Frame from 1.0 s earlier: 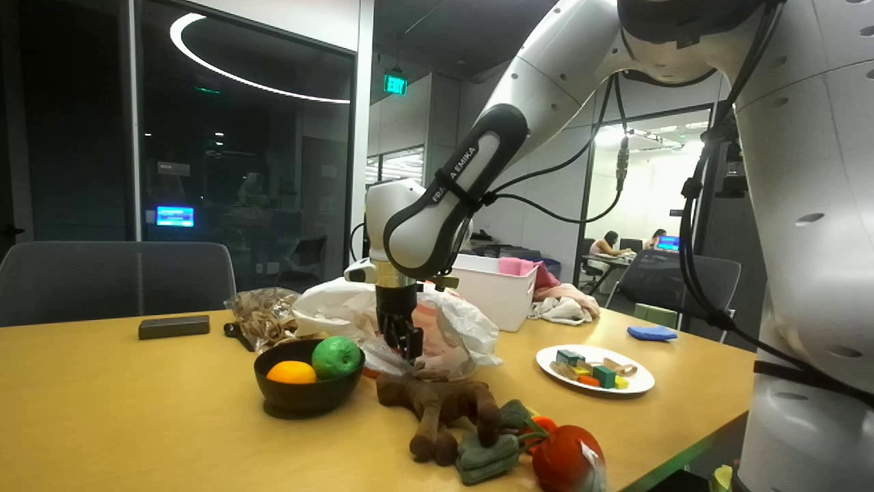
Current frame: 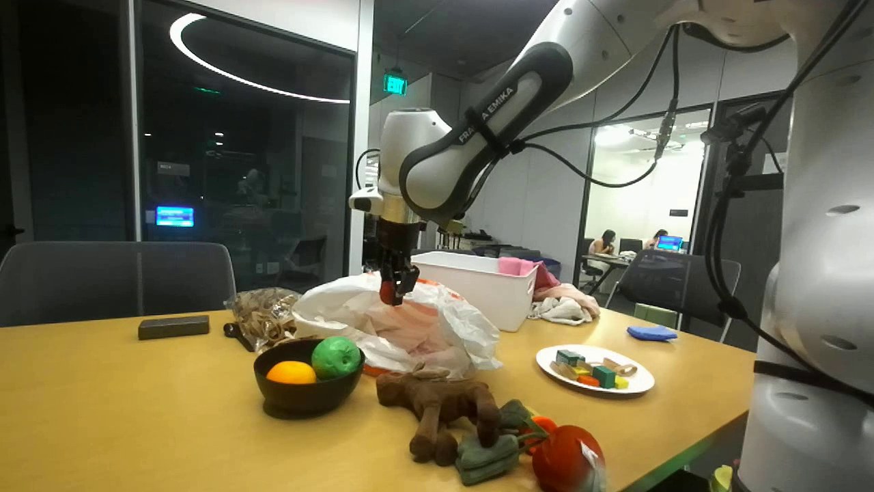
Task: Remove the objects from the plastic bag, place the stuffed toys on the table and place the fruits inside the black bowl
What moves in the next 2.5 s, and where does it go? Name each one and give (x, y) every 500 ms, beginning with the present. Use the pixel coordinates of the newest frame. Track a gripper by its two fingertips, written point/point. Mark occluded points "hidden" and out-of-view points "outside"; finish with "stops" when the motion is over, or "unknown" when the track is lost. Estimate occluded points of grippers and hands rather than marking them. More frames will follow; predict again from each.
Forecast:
small red fruit: (392, 291) (367, 309) (341, 327) (320, 345) (317, 362) (320, 384)
gripper: (386, 291)/(396, 303) (352, 327)/(366, 339) (322, 336)/(339, 348) (313, 343)/(331, 357) (307, 353)/(329, 369) (304, 333)/(336, 356)

